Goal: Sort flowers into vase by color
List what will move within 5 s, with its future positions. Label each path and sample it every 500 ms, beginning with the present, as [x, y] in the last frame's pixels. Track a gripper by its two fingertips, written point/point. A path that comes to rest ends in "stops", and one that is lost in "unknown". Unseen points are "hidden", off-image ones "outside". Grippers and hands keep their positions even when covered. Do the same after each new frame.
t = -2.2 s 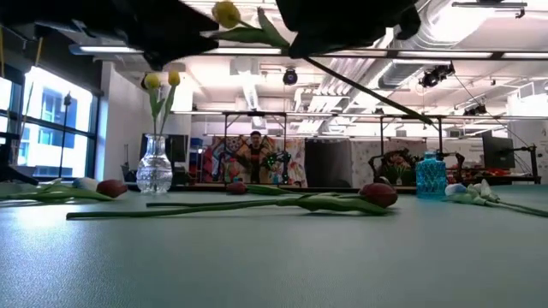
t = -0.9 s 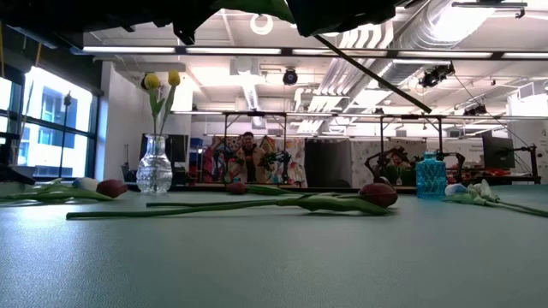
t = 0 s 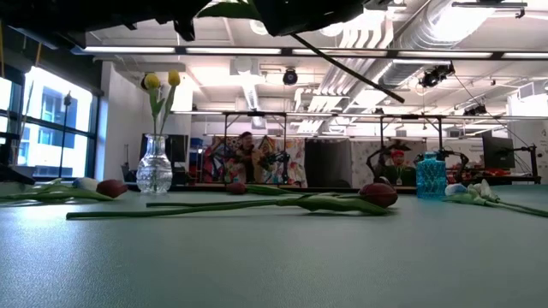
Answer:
yellow tulip: [283, 30] [255, 56] [214, 86] [183, 100] [170, 79] [161, 60] [161, 61] [160, 62] [158, 92] [160, 105] [169, 111]
robot's left gripper: outside [234, 4]/[234, 4] [207, 55]/[207, 55] [180, 75]/[180, 75] [178, 39]/[178, 39] [167, 23]/[167, 23] [167, 25]/[167, 25] [171, 21]/[171, 21] [168, 61]/[168, 61] [164, 79]/[172, 77] [141, 32]/[152, 29]
robot's right gripper: [284, 28]/[284, 28] [239, 79]/[257, 81] [337, 121]/[356, 114] [299, 179]/[313, 172] [287, 174]/[298, 168] [281, 171]/[291, 165] [282, 173]/[292, 167] [281, 175]/[291, 169] [281, 176]/[291, 171] [286, 174]/[296, 168] [293, 82]/[304, 81]

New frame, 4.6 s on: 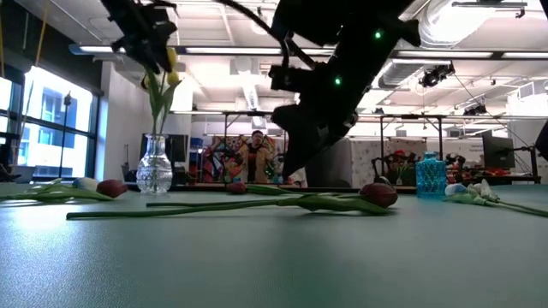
yellow tulip: [161, 106] [171, 112] stops
robot's left gripper: [159, 73]/[169, 71] [138, 26]/[149, 22] [126, 41]/[131, 31] [146, 71]/[146, 61] [167, 72]/[163, 57] [160, 97]/[155, 85] [179, 106]/[176, 95] [219, 29]/[217, 7] [225, 68]/[229, 52] [232, 97]/[242, 80] [232, 103]/[243, 86]
robot's right gripper: [286, 169]/[296, 164] [305, 70]/[316, 70] [363, 78]/[376, 82] [355, 115]/[366, 114] [274, 119]/[287, 124] [259, 157]/[272, 158] [258, 160]/[269, 158] [257, 103]/[267, 111] [295, 124]/[302, 126] [311, 181]/[315, 183] [293, 192]/[297, 194]

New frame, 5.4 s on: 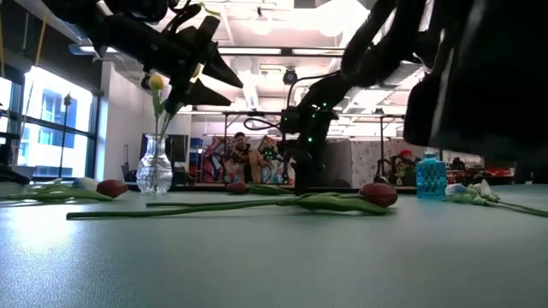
red tulip: [278, 191] [289, 132] [290, 63] [303, 34] [322, 37] [325, 34] [325, 27] [325, 22] [326, 21] [325, 43] [324, 63]
robot's left gripper: [232, 103]/[243, 87] [232, 103]/[243, 87] [262, 70]/[267, 51] [279, 38]/[284, 20] [300, 39]/[304, 20] [316, 31]/[319, 15] [318, 29]/[320, 17] [323, 16]/[323, 3] [324, 10]/[324, 8] [324, 19]/[324, 19] [324, 56]/[324, 56]
robot's right gripper: [297, 195]/[297, 195] [298, 130]/[298, 130] [295, 57]/[295, 57] [301, 30]/[301, 30] [327, 44]/[327, 44] [323, 32]/[323, 32] [321, 23]/[321, 23] [321, 17]/[321, 17] [322, 17]/[322, 17] [333, 36]/[333, 46] [353, 46]/[355, 54]

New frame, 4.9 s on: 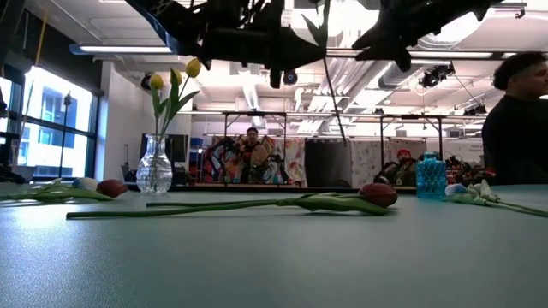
red tulip: [325, 62] [321, 69] [322, 70] [325, 70] [356, 74] [397, 75] [416, 82] [419, 95] [416, 108] [410, 118] [408, 121]
robot's left gripper: [325, 54]/[325, 54] [320, 65]/[320, 65] [323, 63]/[323, 63] [326, 62]/[326, 62] [319, 86]/[322, 81] [315, 91]/[319, 83] [311, 88]/[315, 81] [310, 89]/[314, 82] [307, 92]/[311, 84] [274, 90]/[277, 84] [226, 112]/[230, 106]
robot's right gripper: [352, 49]/[355, 58] [351, 31]/[352, 41] [324, 41]/[328, 55] [313, 50]/[315, 59] [335, 54]/[335, 55] [400, 65]/[400, 65] [411, 74]/[411, 74] [414, 91]/[415, 91] [407, 90]/[421, 91] [408, 47]/[423, 51] [376, 29]/[385, 39]

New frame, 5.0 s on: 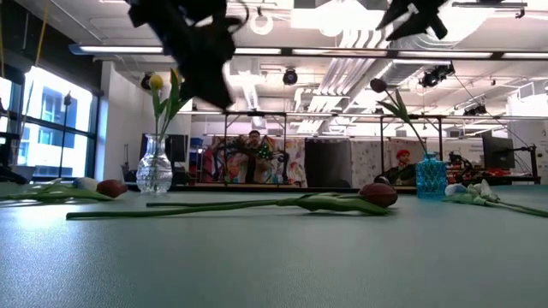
red tulip: [58, 195] [58, 195] [61, 195] [65, 195] [68, 195] [122, 172] [217, 96] [266, 54] [302, 23] [338, 27] [375, 39]
robot's left gripper: [226, 112]/[230, 106] [136, 149]/[143, 147] [83, 178]/[89, 180] [109, 186]/[115, 187] [109, 197]/[115, 199] [171, 173]/[172, 173] [260, 78]/[260, 78] outside outside outside outside
robot's right gripper: [376, 29]/[385, 39] [365, 22]/[373, 31] [348, 35]/[356, 45] [343, 35]/[351, 45] [343, 35]/[351, 45] [366, 58]/[374, 66] [347, 51]/[353, 66] [330, 12]/[332, 31] [304, 19]/[308, 34] [306, 29]/[306, 31] [325, 33]/[325, 33]

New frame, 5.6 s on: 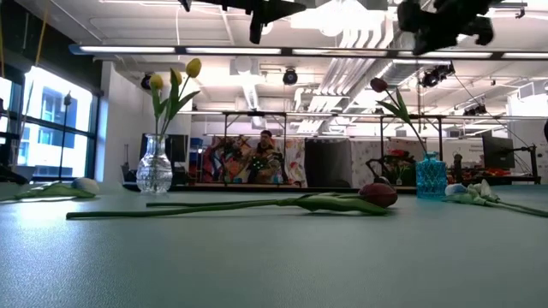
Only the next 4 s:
red tulip: [419, 53] [443, 65] [440, 74] [438, 84] [427, 104] [416, 120] stops
robot's left gripper: [306, 7]/outside [305, 8]/outside [302, 21]/[304, 13] [296, 32]/[299, 25] [296, 32]/[298, 25] [296, 33]/[298, 26] [281, 64]/[284, 57] [277, 143]/[278, 137] [272, 203]/[273, 199]
robot's right gripper: [415, 53]/[415, 53] [442, 62]/[442, 62] [438, 77]/[438, 77] [438, 78]/[438, 78] [424, 98]/[425, 98] [407, 106]/[418, 106] [388, 79]/[402, 82] [368, 39]/[380, 48] [368, 34]/[380, 43]

